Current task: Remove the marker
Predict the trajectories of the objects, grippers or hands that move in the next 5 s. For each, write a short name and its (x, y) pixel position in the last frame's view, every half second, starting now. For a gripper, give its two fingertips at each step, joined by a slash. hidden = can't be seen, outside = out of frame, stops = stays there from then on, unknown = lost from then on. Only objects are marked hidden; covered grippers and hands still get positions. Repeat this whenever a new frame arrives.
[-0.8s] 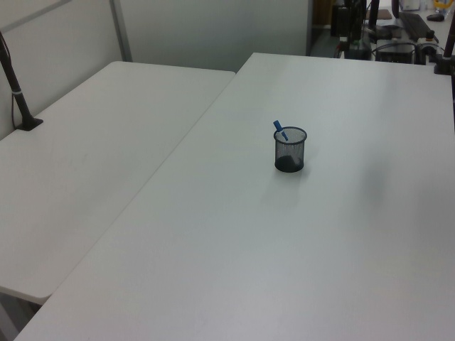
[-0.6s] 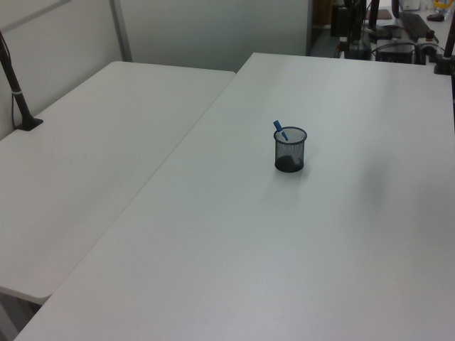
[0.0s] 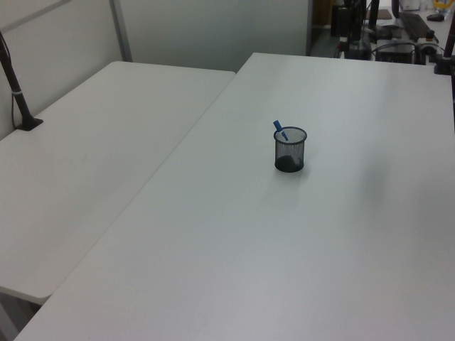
blue and white marker: (288, 143) (288, 143) (288, 143) (288, 143) (288, 143) (289, 142) (290, 141) (291, 141) (291, 118) (301, 96) (349, 100)
gripper: (355, 41)/(344, 51) (351, 42)/(340, 53) (343, 47)/(332, 58) (315, 76)/(302, 89) (300, 105)/(286, 119) (289, 122)/(274, 138) (285, 126)/(274, 136) (281, 128)/(277, 132) (280, 108)/(276, 111) (292, 82)/(288, 84) (337, 88)/(335, 91)

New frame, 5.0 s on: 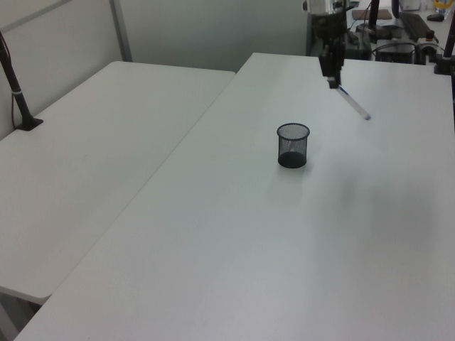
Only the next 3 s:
blue and white marker: (348, 98) (360, 142) (342, 178) (336, 188) stops
gripper: (335, 87)/(332, 89) (342, 135)/(341, 138) (336, 165)/(335, 169) (330, 176)/(329, 181) (323, 131)/(318, 149) (335, 67)/(326, 80) (337, 58)/(320, 70)

